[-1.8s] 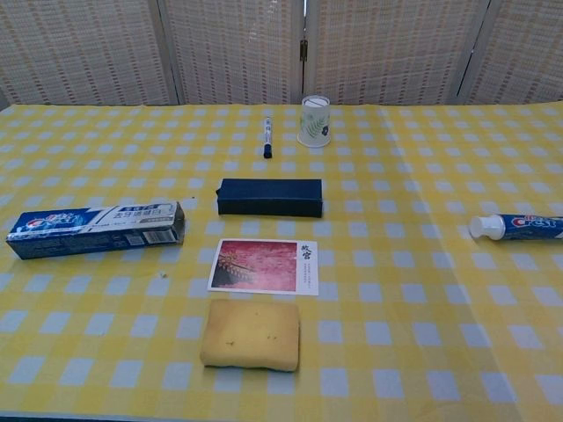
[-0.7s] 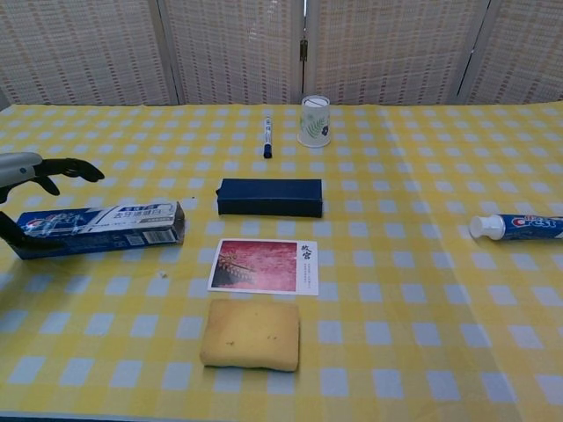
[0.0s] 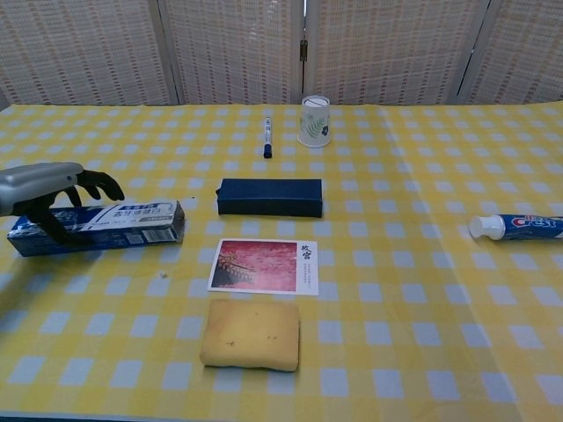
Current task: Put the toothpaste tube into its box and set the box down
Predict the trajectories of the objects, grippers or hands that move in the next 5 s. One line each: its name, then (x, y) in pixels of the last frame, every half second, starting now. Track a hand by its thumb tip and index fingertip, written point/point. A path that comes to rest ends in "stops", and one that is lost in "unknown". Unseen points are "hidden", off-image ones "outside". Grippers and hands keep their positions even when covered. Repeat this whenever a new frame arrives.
blue toothpaste box: (97, 228) (91, 224) (84, 207) (75, 195) (61, 184) (48, 177) (41, 173) (36, 173) (65, 186) (120, 174) (174, 166)
toothpaste tube: (537, 228) (537, 228) (537, 228) (537, 228) (537, 228) (537, 228) (536, 223) (530, 205) (500, 126) (456, 56) (409, 0)
left robot hand: (92, 241)/(122, 199) (94, 238)/(111, 196) (89, 223)/(101, 175) (71, 220)/(84, 161) (53, 213)/(64, 148) (40, 207)/(52, 143) (32, 204)/(43, 141) (26, 204)/(37, 142) (59, 214)/(66, 148) (120, 204)/(121, 134) (177, 197)/(174, 124)
right robot hand: outside outside outside outside (556, 236)/(523, 192) (537, 239)/(511, 205) (517, 234)/(504, 210) (512, 211)/(504, 185) (504, 116)/(510, 77) (474, 52)/(471, 34) (440, 0)/(429, 0)

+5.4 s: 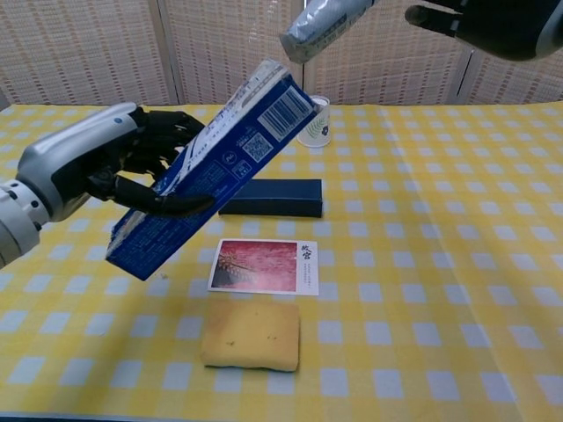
blue toothpaste box: (211, 171) (232, 155) (233, 168) (230, 180) (232, 184) (226, 183) (225, 188) (231, 193) (238, 196) (249, 197) (246, 173)
toothpaste tube: (362, 0) (351, 0) (340, 0) (347, 4) (356, 1) (358, 0) (360, 0) (367, 0) (375, 0) (353, 0) (337, 5)
left robot hand: (214, 201)/(207, 129) (233, 184)/(222, 112) (235, 200)/(221, 123) (230, 213)/(223, 130) (232, 218)/(225, 134) (224, 218)/(218, 135) (223, 222)/(219, 139) (230, 228)/(227, 143) (238, 231)/(234, 146) (247, 231)/(243, 147) (243, 210)/(236, 127)
right robot hand: (400, 0)/(387, 0) (387, 0)/(375, 0) (375, 0)/(364, 0) (378, 0)/(367, 0) (389, 0)/(379, 0) (391, 0)/(381, 0) (392, 0)/(381, 0) (396, 0)/(385, 0) (401, 0)/(390, 0) (378, 0)/(367, 0) (365, 0)/(354, 0)

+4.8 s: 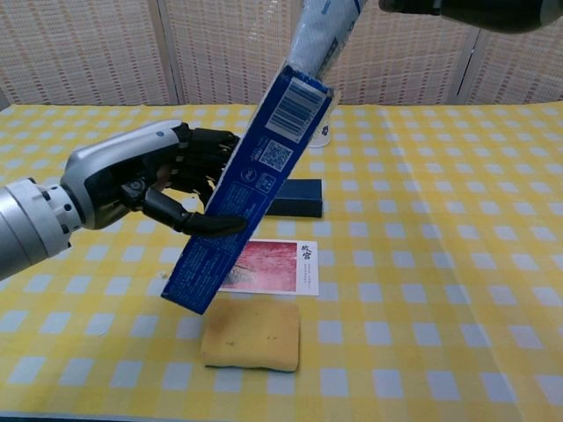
blue toothpaste box: (249, 188) (241, 151) (228, 124) (200, 89) (159, 58) (125, 65) (79, 49) (89, 91) (70, 159) (83, 202) (121, 254)
toothpaste tube: (342, 0) (329, 13) (292, 24) (266, 22) hidden hidden hidden hidden hidden (70, 193) hidden
left robot hand: (246, 224)/(241, 140) (238, 190)/(229, 108) (221, 163)/(210, 83) (197, 125)/(180, 46) (165, 85)/(138, 5) (131, 95)/(98, 20) (88, 66)/(46, 4) (88, 101)/(41, 40) (78, 185)/(53, 129) (81, 223)/(82, 156) (110, 271)/(128, 228)
right robot hand: (369, 0)/(357, 0) (361, 0)/(349, 0) (333, 0)/(321, 0) (317, 0)/(304, 0) outside (469, 7)/(440, 10) (552, 39)/(520, 52) (561, 53)/(539, 65) outside outside outside

